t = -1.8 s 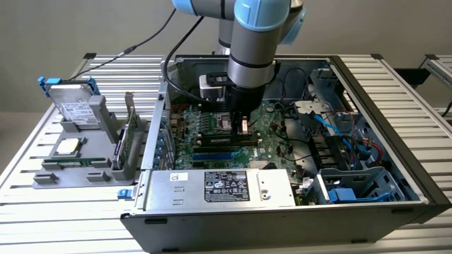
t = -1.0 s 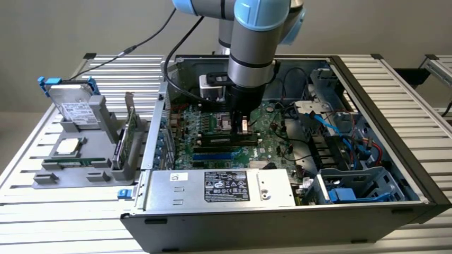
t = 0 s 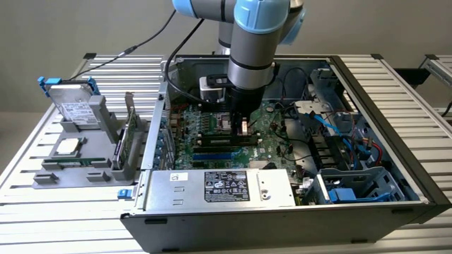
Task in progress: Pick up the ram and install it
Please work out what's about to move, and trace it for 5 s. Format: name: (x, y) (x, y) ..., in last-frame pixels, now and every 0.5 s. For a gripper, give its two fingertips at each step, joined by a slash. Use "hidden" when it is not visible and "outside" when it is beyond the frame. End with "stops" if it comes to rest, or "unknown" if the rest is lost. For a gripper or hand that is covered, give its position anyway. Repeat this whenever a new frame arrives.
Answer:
gripper: (234, 140)/(234, 141) (233, 137)/(235, 144) (233, 131)/(236, 145) (233, 125)/(236, 143) (233, 120)/(237, 139) (233, 120)/(237, 138) (233, 123)/(236, 136) (234, 127)/(235, 133) stops

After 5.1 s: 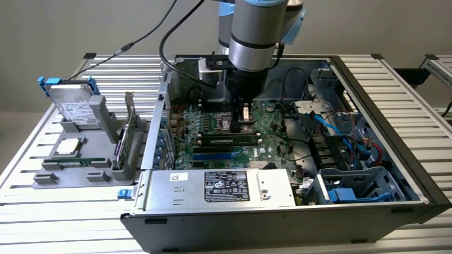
gripper: (235, 130)/(235, 130) (239, 129)/(239, 129) (245, 129)/(245, 129) (245, 131)/(245, 131) (245, 133)/(245, 133) stops

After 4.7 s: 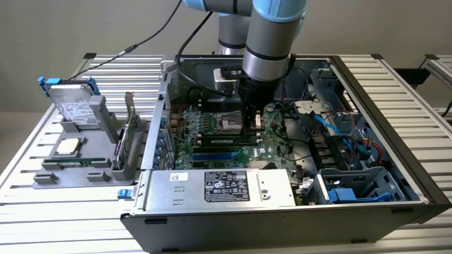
gripper: (245, 136)/(245, 136) (243, 135)/(243, 135) (240, 134)/(240, 134) (236, 134)/(236, 134) (231, 134)/(231, 134) (227, 134)/(227, 135) (223, 135)/(223, 135) stops

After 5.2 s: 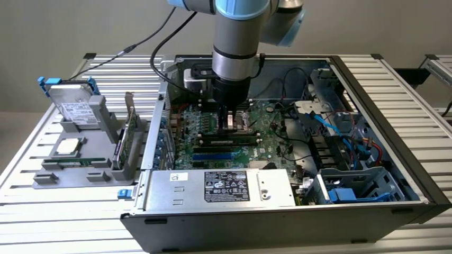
gripper: (222, 138)/(222, 138) (222, 134)/(222, 134) (222, 130)/(222, 130) (222, 130)/(222, 130) stops

